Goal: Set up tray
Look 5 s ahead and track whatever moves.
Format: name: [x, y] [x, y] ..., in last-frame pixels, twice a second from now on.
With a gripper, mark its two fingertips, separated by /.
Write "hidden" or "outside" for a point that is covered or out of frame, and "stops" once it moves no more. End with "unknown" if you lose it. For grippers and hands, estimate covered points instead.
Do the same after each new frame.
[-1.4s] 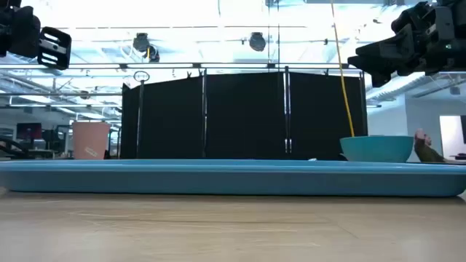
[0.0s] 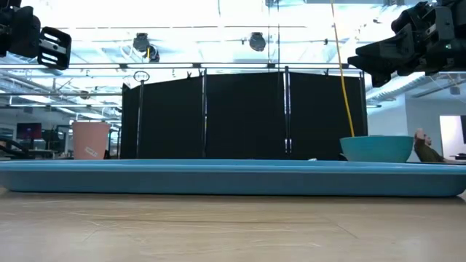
robot's left gripper: [26, 8]/outside [26, 8]/outside [26, 8]/outside [26, 8]/outside [26, 7]/outside [26, 4]/outside outside [93, 11]/[83, 2] [93, 11]/[83, 2] [93, 11]/[83, 2] [93, 17]/[83, 9]
robot's right gripper: [353, 60]/[346, 68] [353, 60]/[346, 68] [353, 60]/[346, 68] [356, 27]/[349, 38] [353, 23]/[347, 36] [338, 49]/[337, 59] [329, 66]/[328, 75] [330, 68]/[328, 77] [355, 79]/[345, 93] [423, 42]/[395, 61] outside/[457, 124]

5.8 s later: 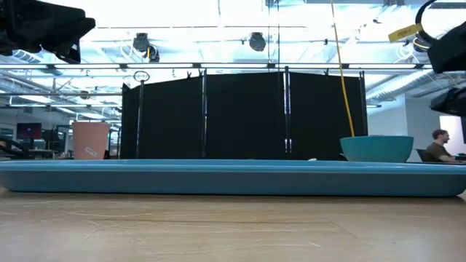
teal plate: hidden hidden hidden hidden hidden [441, 42] [356, 74] [264, 112] [240, 142] [250, 158] [250, 157]
robot's left gripper: [93, 20]/[82, 12] [93, 22]/[82, 14] [93, 22]/[82, 14] [92, 26]/[82, 18] stops
robot's right gripper: outside outside outside outside outside [419, 107]/[419, 107] [321, 91]/[321, 91] [269, 111]/[269, 111] [258, 142]/[258, 142] [266, 166]/[266, 166] [261, 163]/[261, 163]

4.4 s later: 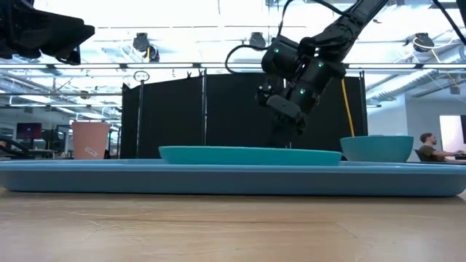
robot's right gripper: [266, 165]/[266, 165] [262, 164]/[262, 164] [257, 160]/[257, 160] [259, 163]/[259, 164] [256, 162]/[257, 163] [251, 150]/[252, 151] [299, 136]/[301, 133] [339, 142]/[343, 139] [353, 146]/[359, 141] [355, 149]/[361, 146] [365, 160]/[366, 159]

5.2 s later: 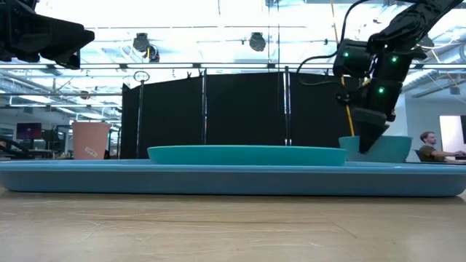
teal bowl: [375, 151] [351, 127] [328, 103] [304, 87] [281, 105] [258, 123] [252, 123] [251, 126] [249, 125] [247, 131] [245, 132]
robot's right gripper: [360, 158]/[361, 158] [336, 145]/[336, 145] [304, 107]/[304, 107] [308, 80]/[308, 80] [283, 119]/[283, 119] [281, 144]/[281, 144] [268, 142]/[267, 142] [273, 147]/[273, 147] [268, 145]/[268, 145] [268, 147]/[264, 146] [263, 132]/[255, 129]

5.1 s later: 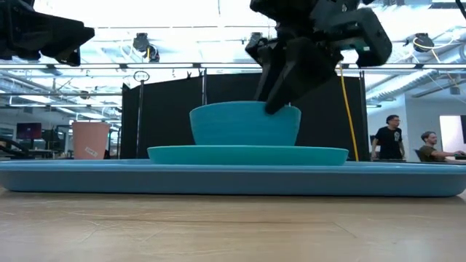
pink cup: [90, 143] [90, 143] [90, 143] [90, 143] [90, 143] [90, 143] [90, 143] [91, 142] [94, 139] [98, 136] [136, 115]
robot's left gripper: [92, 29]/[82, 23] [93, 22]/[82, 15] outside [115, 20]/[111, 9] [133, 39]/[137, 34] [121, 87]/[130, 84] [109, 114]/[126, 114] [104, 130]/[121, 132] [108, 133]/[112, 133] [112, 130]/[112, 130] [146, 99]/[146, 99]
robot's right gripper: [261, 122]/[253, 120] [265, 50]/[257, 53] outside outside outside outside/[383, 1] outside/[382, 5] [395, 3]/[383, 9] [396, 20]/[384, 25] [396, 20]/[384, 25] [389, 23]/[378, 28]

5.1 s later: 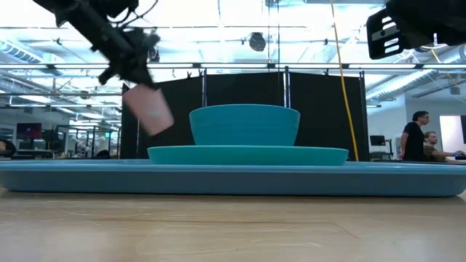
pink cup: [149, 108] [199, 82] [241, 79] [281, 93] [301, 113] [308, 120] [315, 126] [315, 131] [316, 135] [317, 135] [322, 135]
robot's left gripper: [159, 87]/[159, 87] [200, 57]/[200, 57] [245, 56]/[245, 56] [289, 73]/[289, 73] [311, 87]/[311, 87] [318, 97]/[319, 97] [323, 102]/[323, 102] [325, 113]/[325, 113] [325, 112]/[326, 112] [325, 112]/[326, 112] [323, 112]/[330, 111]
robot's right gripper: [389, 23]/[378, 28] [387, 9]/[376, 14] outside/[378, 4] outside outside outside outside outside outside outside outside

